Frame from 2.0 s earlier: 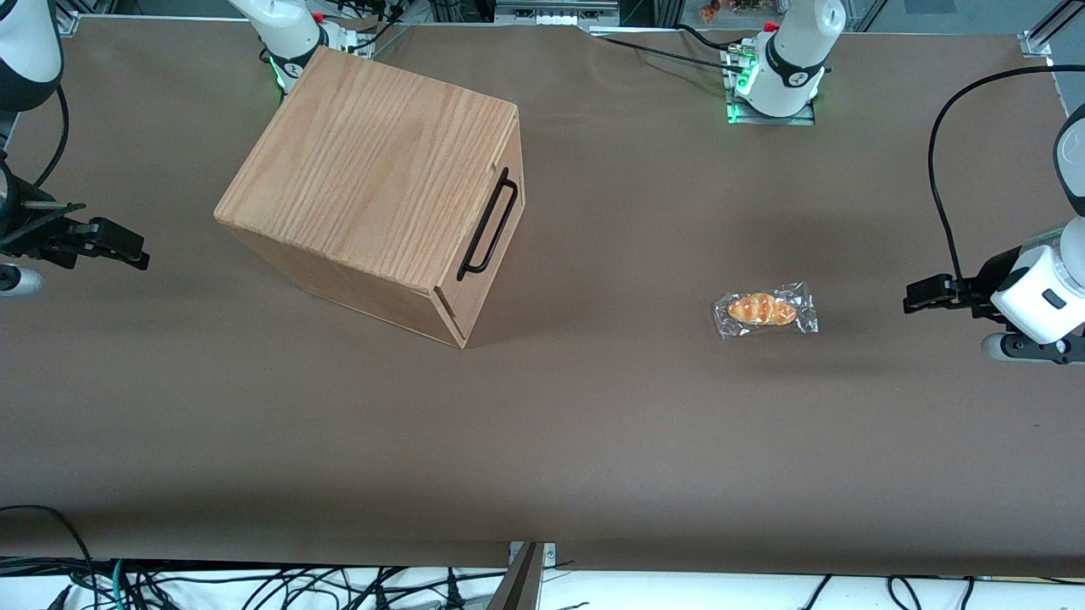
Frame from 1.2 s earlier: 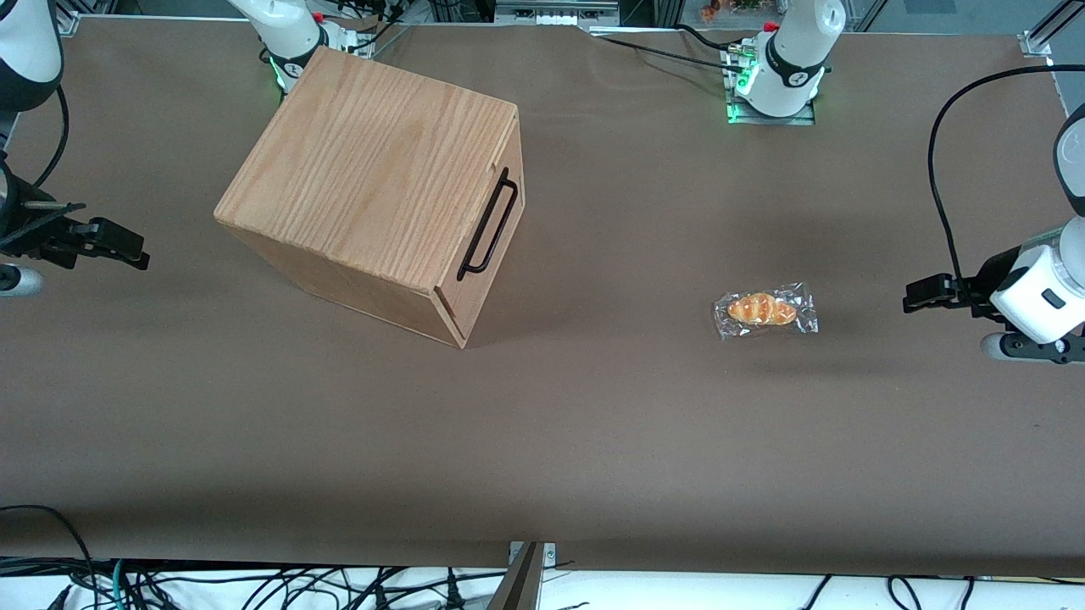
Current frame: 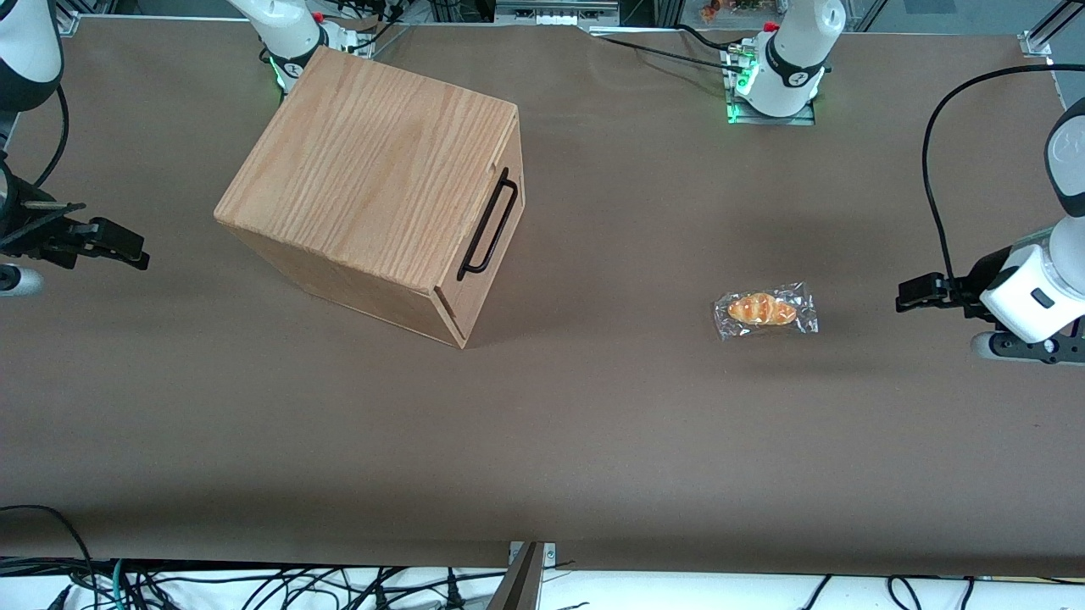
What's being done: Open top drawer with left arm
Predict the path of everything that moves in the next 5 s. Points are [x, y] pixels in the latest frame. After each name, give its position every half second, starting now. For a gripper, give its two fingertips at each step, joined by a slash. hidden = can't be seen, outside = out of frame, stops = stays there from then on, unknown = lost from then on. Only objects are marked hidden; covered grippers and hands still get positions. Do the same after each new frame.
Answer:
gripper: [902, 305]/[966, 310] [852, 302]/[916, 308] [800, 293]/[862, 302] [726, 274]/[788, 280] [658, 250]/[718, 254] [605, 253]/[664, 254] [556, 252]/[614, 252] [525, 247]/[581, 249] [509, 239]/[564, 243] [498, 228]/[552, 234] [494, 225]/[548, 231]

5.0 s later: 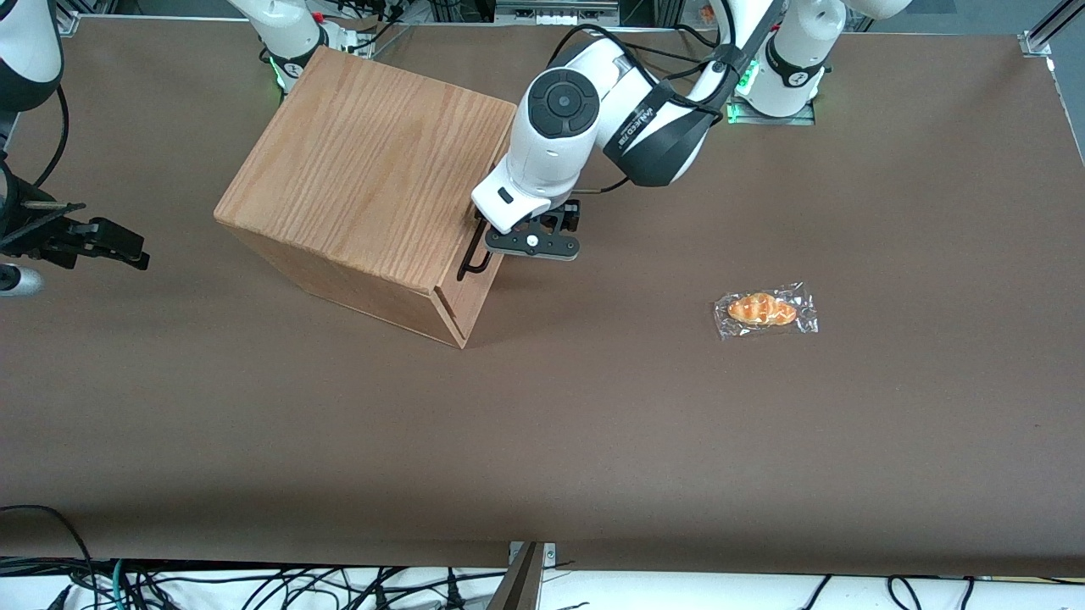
wooden top drawer with black handle: [412, 202] [412, 202] [412, 202] [417, 203] [422, 204] [436, 210] [456, 217] [471, 222] [479, 224] stops
gripper: [494, 225]/[548, 231] [493, 224]/[545, 232] [494, 225]/[545, 234] [498, 226]/[549, 235] [508, 226]/[559, 236] [522, 231]/[573, 242] [542, 237]/[593, 249] [559, 243]/[610, 255] [566, 245]/[616, 257] stops

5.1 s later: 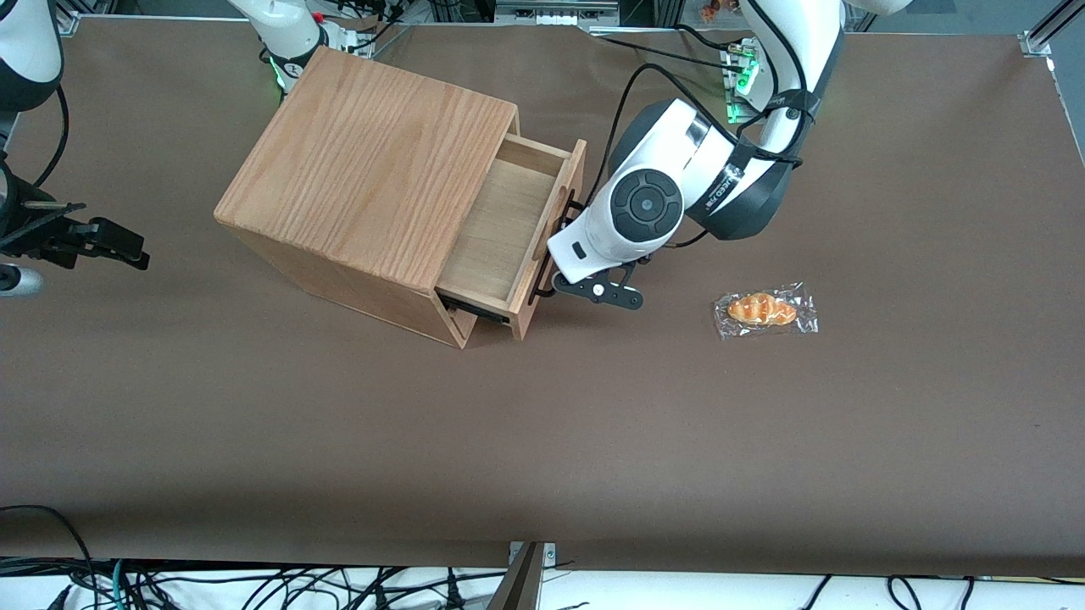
wooden top drawer with black handle: [481, 225] [481, 225] [481, 225] [481, 225] [481, 225] [483, 226] [488, 228] [504, 233] [514, 237] stops
gripper: [570, 240]/[620, 254] [569, 238]/[619, 252] [566, 244]/[616, 257] [567, 248]/[617, 261] [567, 248]/[617, 261] [570, 247]/[619, 260] [571, 246]/[621, 259] [597, 253]/[647, 266] [599, 253]/[650, 265] [604, 240]/[658, 254] [671, 267]/[729, 274]

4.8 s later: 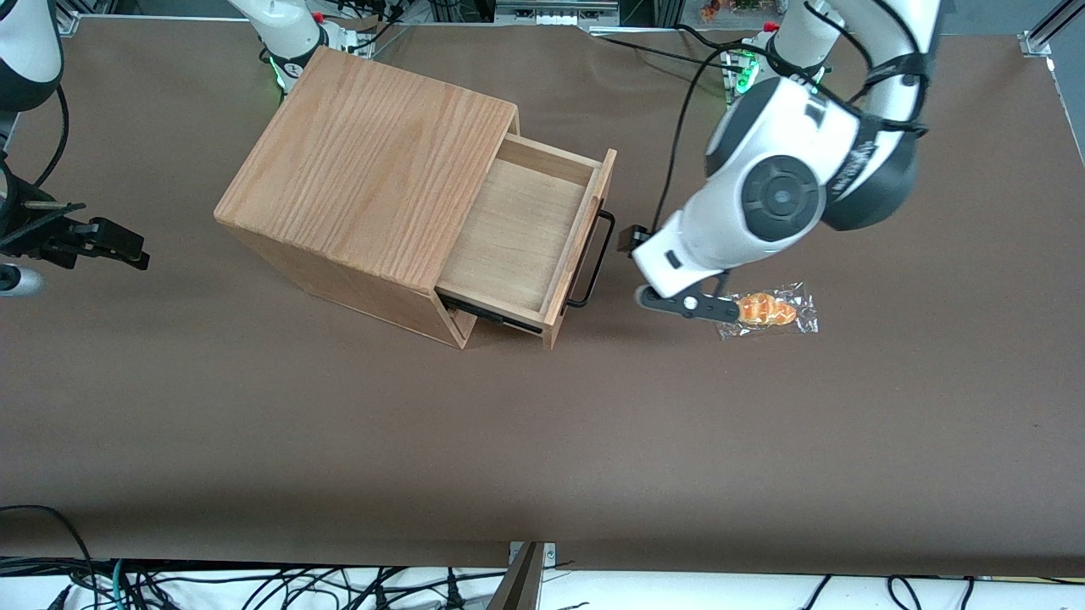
gripper: [635, 253]/[691, 264] [742, 283]/[805, 283] [821, 301]/[884, 295] [911, 303]/[977, 298] [906, 299]/[970, 298] [873, 295]/[937, 296] [904, 299]/[973, 296] [916, 305]/[983, 304] [924, 311]/[990, 310] [923, 310]/[989, 309] [917, 297]/[982, 296]

